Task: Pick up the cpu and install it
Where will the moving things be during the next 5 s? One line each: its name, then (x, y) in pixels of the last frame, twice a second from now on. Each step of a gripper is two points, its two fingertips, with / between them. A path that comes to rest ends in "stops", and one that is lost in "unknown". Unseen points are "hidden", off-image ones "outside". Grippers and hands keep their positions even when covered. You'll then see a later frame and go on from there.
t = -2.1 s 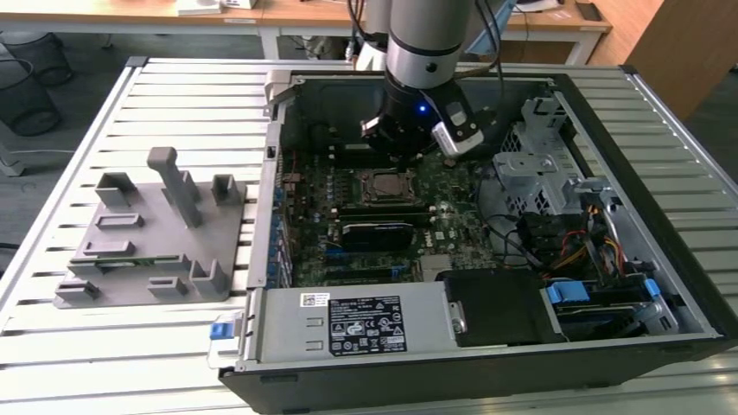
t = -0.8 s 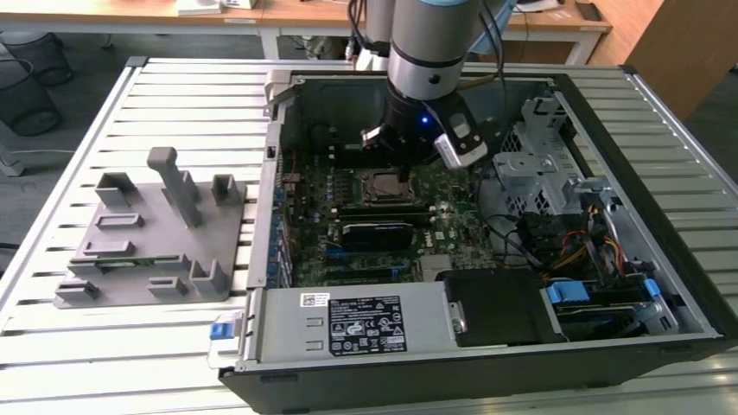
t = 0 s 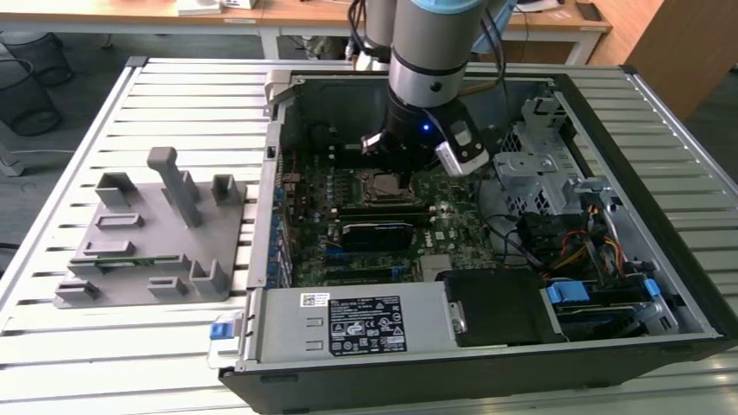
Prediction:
gripper: (402, 190)/(401, 190) (399, 192)/(398, 192) (396, 193)/(396, 193) (393, 196)/(392, 196) (387, 198)/(387, 198) (383, 199)/(382, 199) (381, 201)/(381, 201) (380, 203)/(379, 203) stops

